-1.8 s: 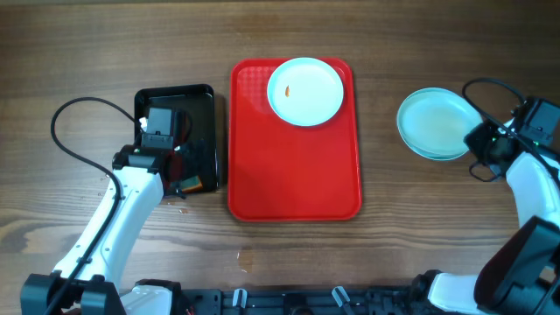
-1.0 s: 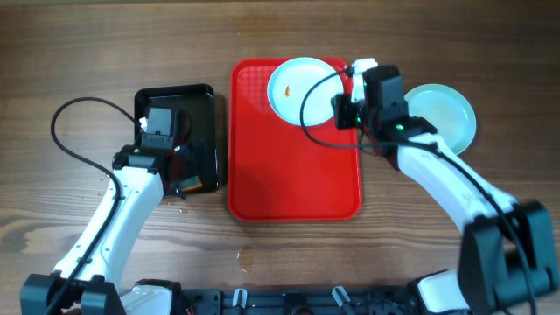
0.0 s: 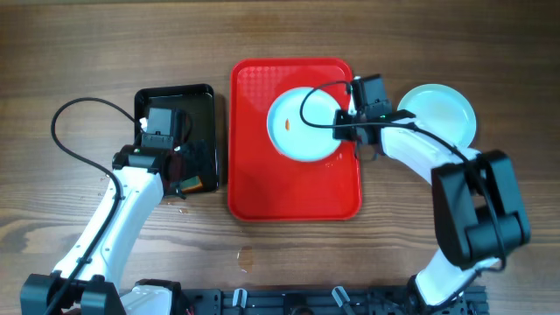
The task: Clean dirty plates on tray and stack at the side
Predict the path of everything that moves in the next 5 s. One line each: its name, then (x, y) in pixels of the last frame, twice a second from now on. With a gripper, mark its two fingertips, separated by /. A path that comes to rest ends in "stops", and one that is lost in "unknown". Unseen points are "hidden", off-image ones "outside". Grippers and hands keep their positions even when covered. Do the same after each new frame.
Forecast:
light blue plate with sauce stain: (305, 124) (306, 142) (307, 156) (307, 157) stops
green and orange sponge: (187, 173) (187, 173) (188, 173) (189, 173) (190, 173) (192, 169) (193, 165) (193, 154) (230, 141) (259, 135) hidden
robot's left gripper: (160, 174)/(201, 159) (161, 174)/(201, 159) (161, 174)/(201, 159) (162, 169)/(202, 155) (189, 172)/(189, 172) (185, 151)/(185, 151) (194, 171)/(194, 171) (191, 152)/(191, 152) (201, 148)/(202, 148) (285, 141)/(285, 141) (292, 166)/(292, 166)
robot's right gripper: (342, 128)/(343, 128) (340, 153)/(348, 154) (342, 156)/(348, 156) (344, 156)/(344, 156) stops

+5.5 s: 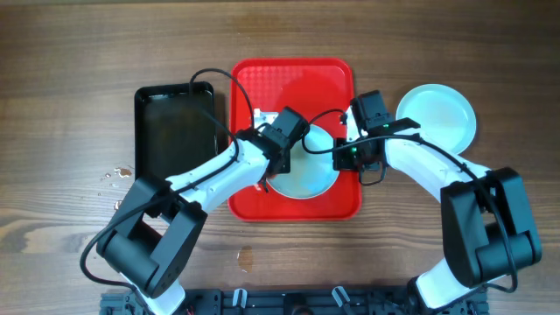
light blue plate with sauce stain: (302, 161) (303, 163) (307, 163) (312, 154) (315, 142) (316, 139) (316, 136) (320, 135) (366, 127) (442, 115) (439, 119)
green and orange sponge: hidden hidden (206, 146) (200, 153) (193, 163) stops
robot's left gripper: (263, 158)/(263, 158) (248, 140)/(248, 140) (238, 146)/(238, 146) (187, 145)/(187, 145) (169, 164)/(199, 153) (164, 165)/(204, 151) stops
robot's right gripper: (338, 163)/(339, 163) (342, 165)/(342, 165) (342, 164)/(343, 164) (362, 135)/(363, 135) (351, 133)/(352, 133) (352, 132)/(352, 131) (352, 130)/(352, 130) (349, 131)/(350, 131) (402, 127)/(402, 127) (477, 141)/(477, 141) (439, 125)/(448, 134)

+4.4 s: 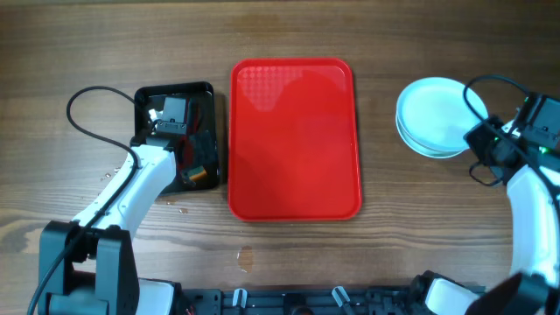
robot's left gripper: (164, 165)/(204, 151) (164, 165)/(204, 151) (164, 165)/(204, 151) (164, 165)/(204, 151) (164, 165)/(204, 151) (164, 165)/(204, 151) (164, 165)/(204, 151) (164, 165)/(204, 151) (166, 151)/(209, 137) (109, 149)/(153, 132) (128, 166)/(169, 157)
robot's right gripper: (478, 139)/(478, 139) (448, 130)/(457, 140) (371, 145)/(381, 146) (332, 166)/(367, 149) (370, 187)/(417, 156) (379, 175)/(429, 155) (368, 171)/(415, 152) (364, 176)/(409, 157) stops

